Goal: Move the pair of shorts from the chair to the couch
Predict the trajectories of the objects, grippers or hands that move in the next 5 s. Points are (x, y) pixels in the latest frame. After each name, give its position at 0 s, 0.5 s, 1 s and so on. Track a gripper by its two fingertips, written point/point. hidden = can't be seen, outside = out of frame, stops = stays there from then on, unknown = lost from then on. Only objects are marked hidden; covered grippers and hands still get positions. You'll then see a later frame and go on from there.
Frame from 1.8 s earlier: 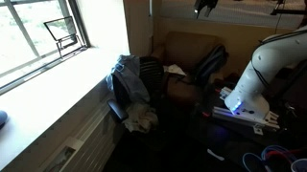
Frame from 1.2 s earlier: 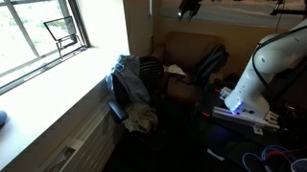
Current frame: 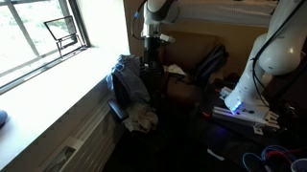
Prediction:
gripper: (154, 68)/(148, 71) (162, 75)/(157, 79) (165, 91)/(158, 99) (163, 100)/(154, 110) (160, 102)/(151, 110) (158, 109)/(147, 114) (156, 109)/(147, 116) (154, 110)/(148, 119) (149, 113)/(144, 122) (144, 114)/(141, 124) (144, 115)/(141, 125)

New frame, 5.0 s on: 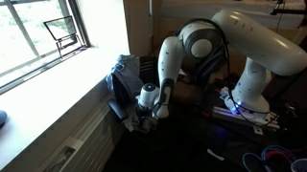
khaki shorts: (141, 118) (141, 118) (141, 118) (140, 116) (138, 111) (139, 104) (148, 93) (163, 80) (174, 71) (181, 68) (189, 64)
gripper: (144, 115)/(141, 125) (147, 115)/(144, 125) (145, 120)/(143, 124) (143, 120)/(143, 120) (138, 98)/(138, 99) (138, 83)/(138, 83) (144, 70)/(143, 71) (172, 52)/(172, 52) (178, 47)/(177, 47) (197, 36)/(196, 35) (203, 34)/(203, 34)

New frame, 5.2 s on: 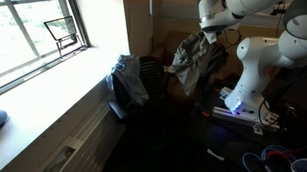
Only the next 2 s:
khaki shorts: (193, 61) (208, 57) (205, 54) (201, 51) (198, 49)
gripper: (211, 29)/(211, 28) (217, 28)/(217, 27) (216, 28)/(215, 27) (208, 31)/(208, 31) (205, 21)/(205, 21)

